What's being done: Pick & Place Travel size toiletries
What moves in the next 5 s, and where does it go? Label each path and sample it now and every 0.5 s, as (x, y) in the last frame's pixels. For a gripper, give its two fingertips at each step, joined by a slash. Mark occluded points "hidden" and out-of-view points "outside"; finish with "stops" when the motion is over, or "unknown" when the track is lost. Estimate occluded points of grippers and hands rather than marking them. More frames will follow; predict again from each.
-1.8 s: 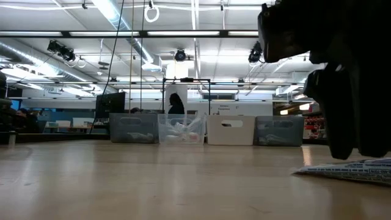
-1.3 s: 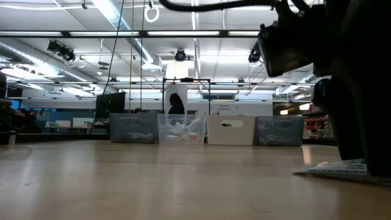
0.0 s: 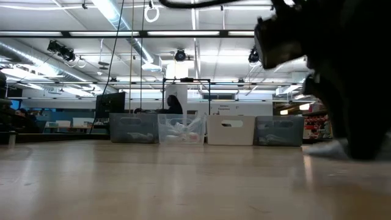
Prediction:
small white toothpaste tube: (354, 150) (282, 106) (211, 62) (193, 39) (193, 31) (191, 24) (190, 17) stops
robot's left gripper: outside outside outside outside outside outside (166, 4)/outside (179, 14)/outside (183, 12)/outside (189, 12)/outside (190, 9)/(195, 2)
robot's right gripper: (365, 144)/(354, 145) (250, 79)/(251, 87) (190, 50)/(194, 57) (186, 31)/(191, 35) (188, 20)/(191, 23) (186, 17)/(189, 19) (185, 7)/(188, 9) (188, 11)/(191, 11) stops

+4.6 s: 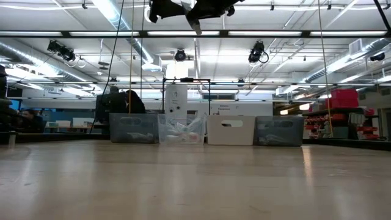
small white toothpaste tube: (192, 18) (192, 18) (192, 18) (192, 18) (192, 18) (190, 18) (178, 23) (171, 25) (164, 41) (159, 66) (153, 90)
robot's left gripper: (189, 11)/outside (190, 8)/(194, 2) (191, 7)/(192, 5) (191, 7)/(192, 5) (191, 7)/(192, 5) (189, 7)/(190, 6) (181, 13)/(181, 12) (171, 17)/(171, 17) (165, 28)/(165, 27) (155, 49)/(156, 49) (158, 83)/(159, 83)
robot's right gripper: (188, 12)/(191, 13) (188, 12)/(191, 13) (188, 12)/(191, 13) (188, 12)/(191, 13) (188, 12)/(191, 12) (187, 11)/(192, 12) (187, 9)/(192, 10) outside outside outside outside

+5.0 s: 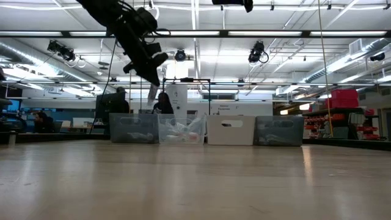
small white toothpaste tube: (153, 90) (151, 100) (144, 133) stops
robot's left gripper: (158, 83)/(159, 83) (154, 92)/(156, 92) (157, 84)/(164, 82) (171, 36)/(173, 34) outside outside stops
robot's right gripper: outside outside outside outside outside (280, 13)/(280, 13) (287, 36)/(287, 37) (295, 69)/(295, 69) (304, 64)/(304, 64) (312, 46)/(311, 47) (312, 47)/(311, 48)

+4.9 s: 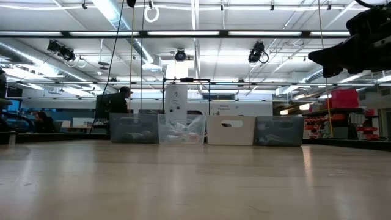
robot's left gripper: outside outside outside outside outside (111, 0)/outside (105, 20)/(103, 18) (96, 48)/(93, 47) (94, 49)/(92, 47) (95, 44)/(92, 42) (95, 43)/(92, 41)

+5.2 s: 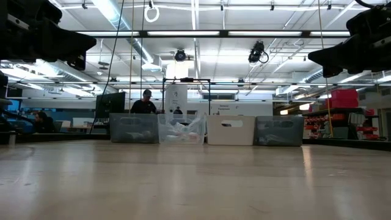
robot's left gripper: (95, 43)/(92, 41) (95, 43)/(92, 41) (95, 43)/(92, 41) (95, 43)/(92, 41) (95, 43)/(92, 41) (95, 43)/(92, 41) (95, 43)/(92, 41) (95, 43)/(92, 41) (95, 43)/(92, 41) (95, 43)/(92, 41) outside

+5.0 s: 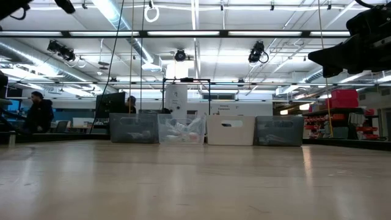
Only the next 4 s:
robot's left gripper: outside outside outside (93, 5)/(91, 2) (97, 48)/(94, 46) (95, 50)/(92, 48) stops

